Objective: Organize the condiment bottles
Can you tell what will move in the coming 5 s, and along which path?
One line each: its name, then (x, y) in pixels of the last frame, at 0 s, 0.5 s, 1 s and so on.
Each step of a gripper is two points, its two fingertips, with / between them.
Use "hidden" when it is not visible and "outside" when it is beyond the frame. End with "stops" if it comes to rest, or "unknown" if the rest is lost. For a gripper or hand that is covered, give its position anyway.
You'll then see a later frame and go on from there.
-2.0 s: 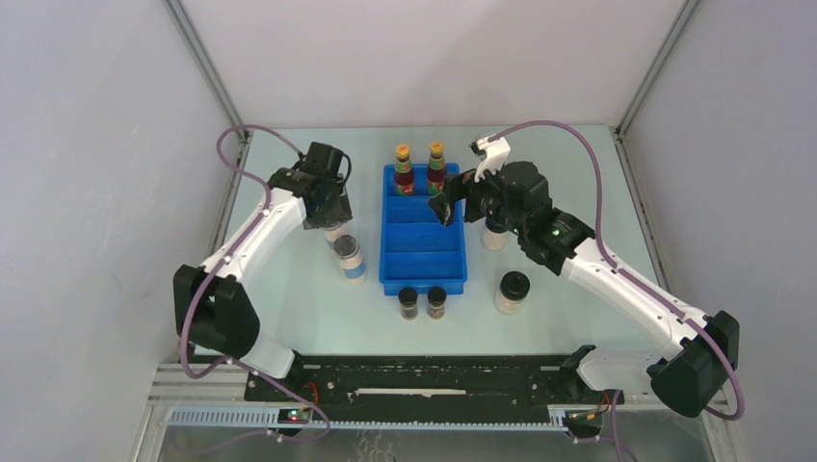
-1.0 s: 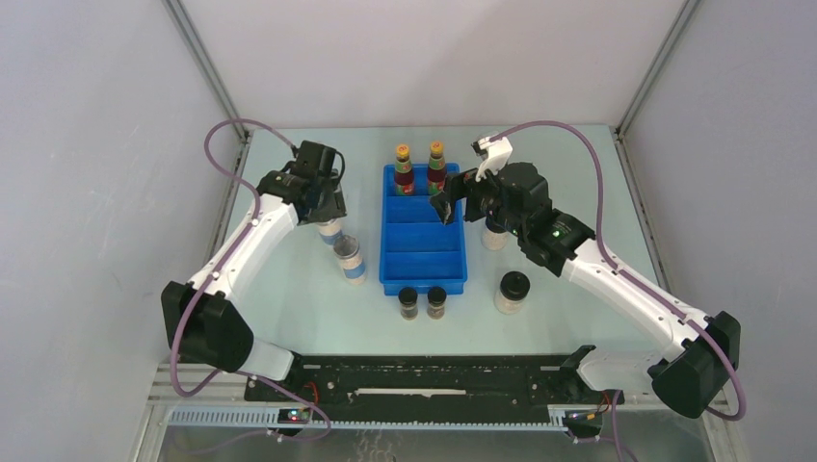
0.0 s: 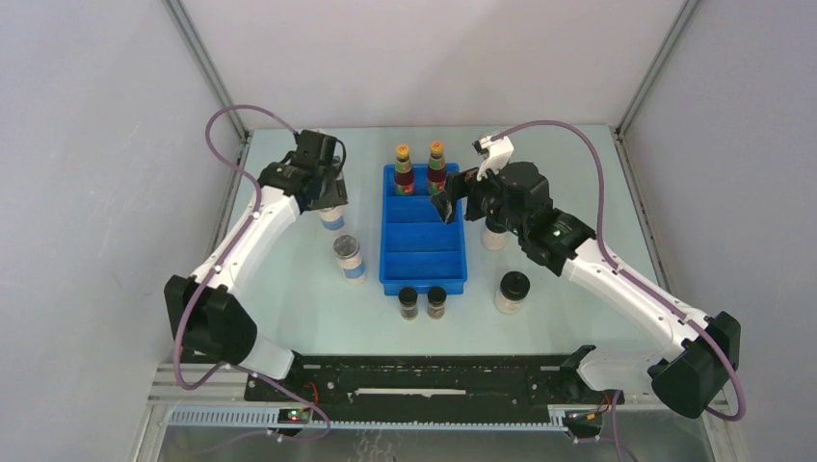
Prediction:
silver-lidded jar with blue label: (329, 209) (335, 197) (341, 186) (348, 176) (364, 181) (379, 185) (392, 189) (399, 192) stops
robot's left gripper: (314, 204)/(338, 200) (319, 185)/(342, 182) (325, 173)/(349, 170) (333, 166)/(358, 164) (348, 161)/(374, 161) (363, 170)/(388, 171) (377, 171)/(401, 172) (385, 174)/(408, 176) (388, 178)/(411, 181) stops
robot's right gripper: (432, 197)/(466, 185) (434, 196)/(468, 184) (436, 195)/(470, 184) (445, 194)/(480, 186) (469, 177)/(504, 179) (480, 171)/(516, 176) (484, 169)/(519, 175) (483, 170)/(518, 176) stops

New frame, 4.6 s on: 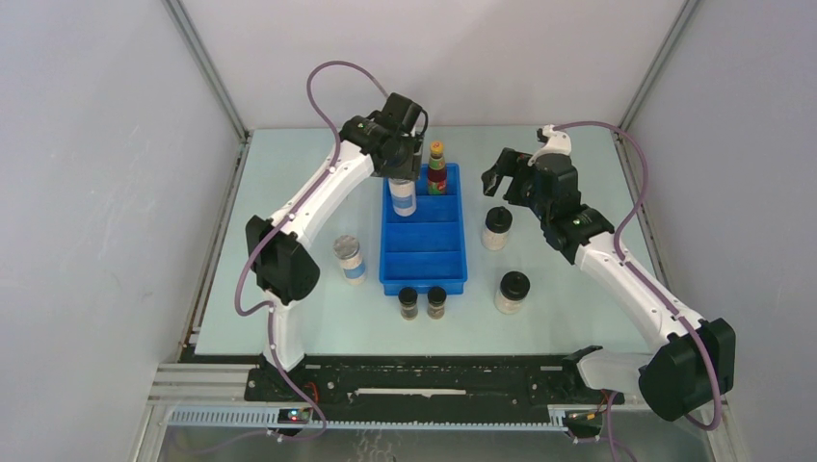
robot's left gripper: (390, 175)/(413, 178) (390, 180)/(412, 182) (389, 188)/(411, 190) (389, 189)/(411, 191) (390, 189)/(411, 191) (390, 190)/(411, 191) (386, 197)/(413, 198) (385, 202)/(416, 204) (363, 174)/(399, 174) (310, 194)/(346, 187) (284, 208)/(316, 198)
robot's right gripper: (486, 175)/(520, 181) (486, 176)/(520, 182) (486, 175)/(520, 182) (485, 176)/(519, 182) (485, 179)/(519, 185) (485, 180)/(519, 186) (484, 180)/(518, 186) (484, 180)/(518, 186) (477, 185)/(511, 188) (413, 208)/(447, 195) (367, 243)/(395, 219)

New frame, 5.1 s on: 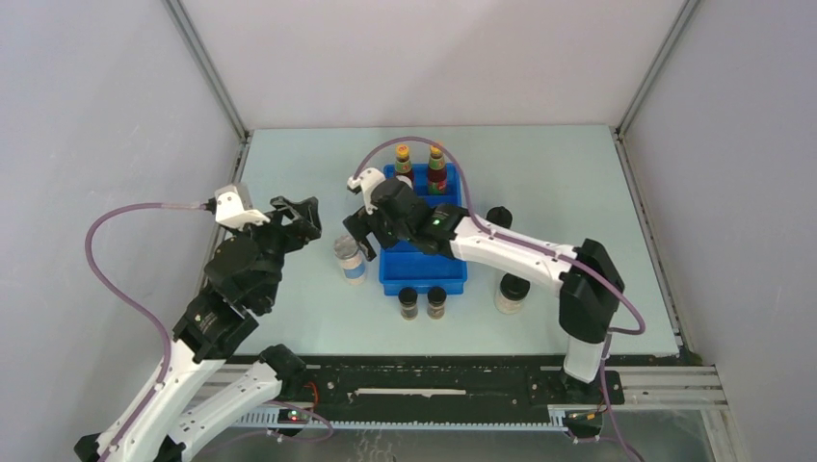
silver-lidded jar with blue label: (350, 258) (350, 258) (350, 258) (350, 258) (350, 258) (350, 258) (350, 258) (353, 244) (369, 214) (410, 185) (440, 184)
robot's left gripper: (283, 208)/(315, 198) (281, 209)/(313, 198) (279, 208)/(310, 196) (274, 204)/(304, 192) (275, 202)/(304, 191) (278, 202)/(307, 192) (273, 204)/(302, 193) (269, 204)/(297, 193) (270, 204)/(299, 192) (302, 202)/(333, 194) (313, 200)/(344, 193)
robot's right gripper: (359, 245)/(387, 220) (343, 252)/(369, 225) (333, 265)/(356, 235) (332, 266)/(354, 237) (336, 263)/(356, 239) (340, 258)/(354, 241) (340, 259)/(354, 241) (344, 249)/(359, 231) (356, 213)/(375, 196) (409, 175)/(431, 162) (441, 173)/(464, 164)

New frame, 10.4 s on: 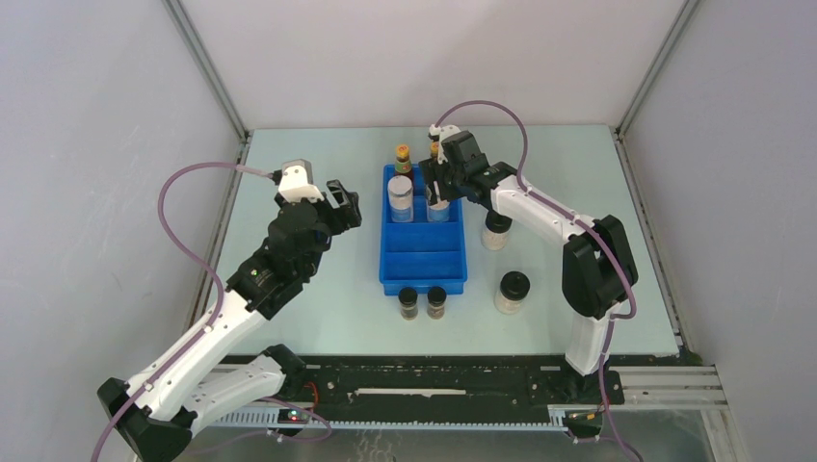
robot's left gripper: (323, 200)/(355, 194) (322, 200)/(355, 193) (320, 202)/(358, 195) (356, 204)/(392, 203) (425, 204)/(458, 223) (466, 220)/(484, 255) (490, 199)/(505, 235) (496, 191)/(510, 223) (492, 194)/(506, 223) (493, 199)/(507, 228) (492, 204)/(506, 232)
robot's right gripper: (428, 194)/(454, 185) (426, 188)/(454, 179) (427, 175)/(457, 165) (487, 168)/(524, 168) (530, 179)/(569, 188) (563, 176)/(600, 192) (596, 169)/(628, 192) (597, 157)/(627, 182) (593, 153)/(623, 177) stops

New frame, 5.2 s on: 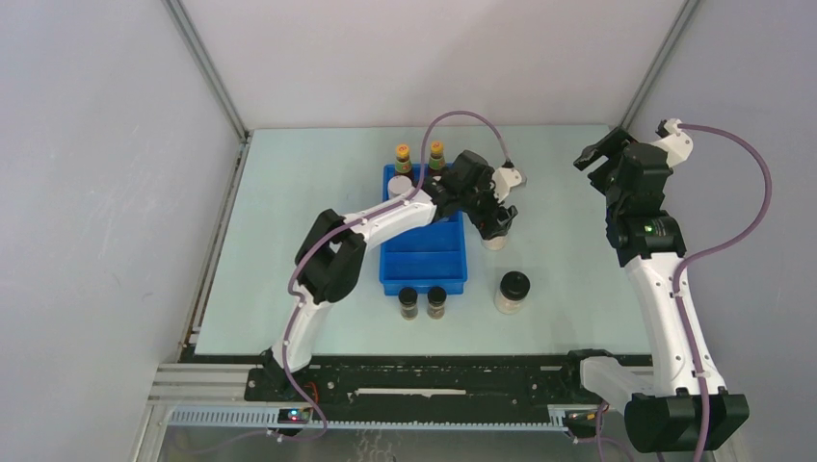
black-lidded jar of white powder: (497, 228) (497, 228) (497, 228) (496, 226) (494, 220) (488, 206) (478, 188) (447, 183) (412, 202) (405, 210) (403, 217)
robot's left gripper: (491, 205)/(505, 232) (496, 209)/(507, 230) (498, 211)/(508, 229) (499, 211)/(509, 229) (496, 204)/(508, 221) (487, 189)/(502, 205) (475, 168)/(494, 183) (434, 158)/(459, 167) (399, 184)/(424, 192) (384, 196)/(410, 200) (383, 205)/(408, 206)
robot's right gripper: (588, 149)/(617, 173) (588, 149)/(617, 172) (588, 148)/(617, 171) (587, 148)/(616, 171) (587, 152)/(616, 175) (586, 155)/(615, 178) (589, 159)/(618, 182) (588, 159)/(617, 182) (582, 163)/(611, 185) (573, 164)/(603, 185) (571, 164)/(602, 185)

